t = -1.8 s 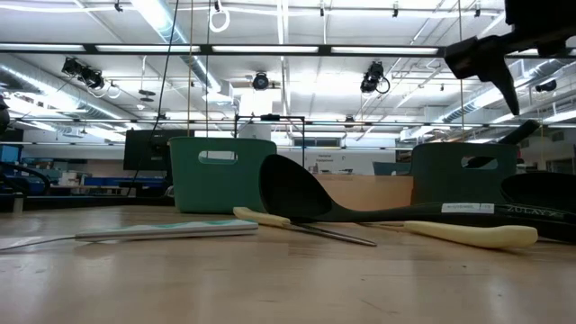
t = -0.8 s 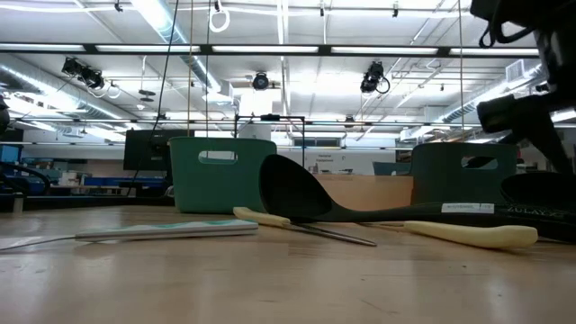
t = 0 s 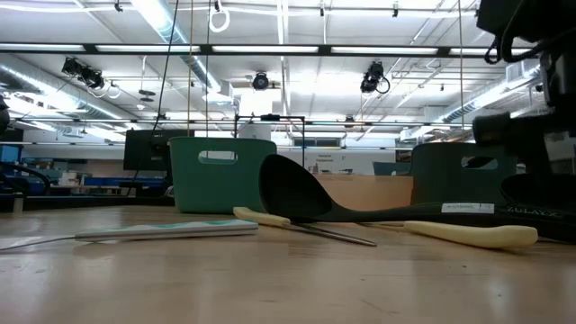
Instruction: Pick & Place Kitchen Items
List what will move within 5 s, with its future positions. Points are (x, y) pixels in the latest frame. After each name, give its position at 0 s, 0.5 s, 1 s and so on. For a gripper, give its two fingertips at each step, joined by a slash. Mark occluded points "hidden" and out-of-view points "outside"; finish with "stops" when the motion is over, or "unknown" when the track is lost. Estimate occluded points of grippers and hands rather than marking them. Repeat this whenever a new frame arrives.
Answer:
black ladle: (545, 193) (545, 193) (545, 193) (545, 193) (549, 193) (554, 193) (559, 193) (558, 175) (541, 134) (508, 93) (474, 73)
robot's right gripper: outside/(560, 211) outside/(544, 233) outside/(562, 235) outside/(569, 235) outside outside outside outside outside/(568, 188) (554, 144)/(531, 145) (523, 131)/(504, 134)

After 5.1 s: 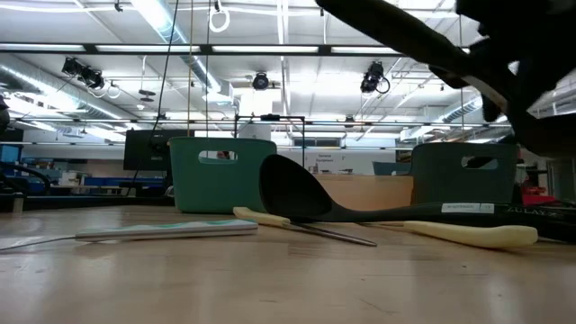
black ladle: (468, 70) (450, 56) (445, 30) (441, 9) hidden hidden hidden hidden hidden hidden hidden
robot's right gripper: (507, 119)/(490, 122) (432, 67)/(423, 71) (398, 13)/(392, 20) outside outside outside outside outside outside outside outside

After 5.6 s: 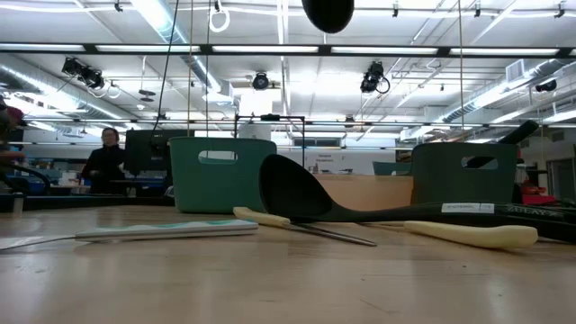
black ladle: (328, 9) (320, 12) (317, 14) (318, 14) (320, 14) (320, 14) (320, 14) (320, 14) (320, 14) (320, 14) (316, 18)

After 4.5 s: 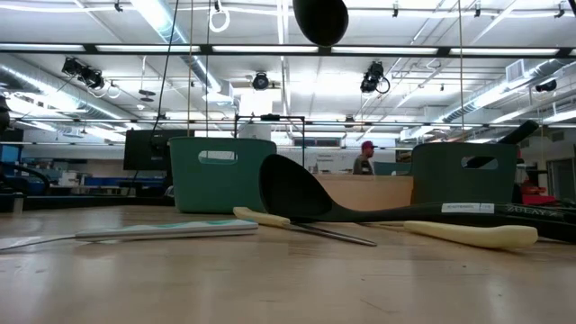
black ladle: (320, 14) (316, 18) (296, 19) (261, 20) (244, 26) (239, 31) (241, 40) (231, 50) (232, 61) (232, 73) (233, 85)
robot's left gripper: outside outside outside outside outside outside outside outside outside (234, 27)/(242, 23) (240, 41)/(247, 36)

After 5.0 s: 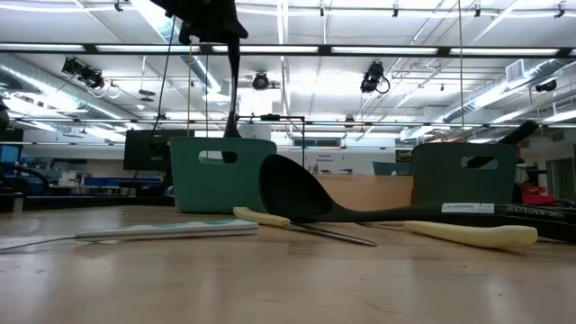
black ladle: (233, 85) (232, 89) (231, 95) (238, 109) (242, 114) (240, 118) (236, 121) (232, 124) (233, 125) (227, 131) (201, 156)
robot's left gripper: (240, 41)/(247, 36) (236, 45)/(243, 40) (236, 56)/(242, 51) (247, 72)/(254, 69) (251, 76)/(258, 73) (248, 82)/(255, 79) (246, 85)/(254, 82) (248, 85)/(252, 83) (246, 86)/(254, 83) (245, 75)/(258, 69) (247, 64)/(261, 57)

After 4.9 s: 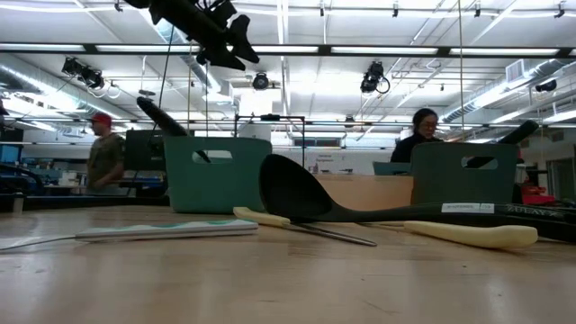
robot's left gripper: (246, 66)/(260, 60) (250, 58)/(263, 50) (253, 30)/(263, 19) outside outside outside outside outside outside outside outside

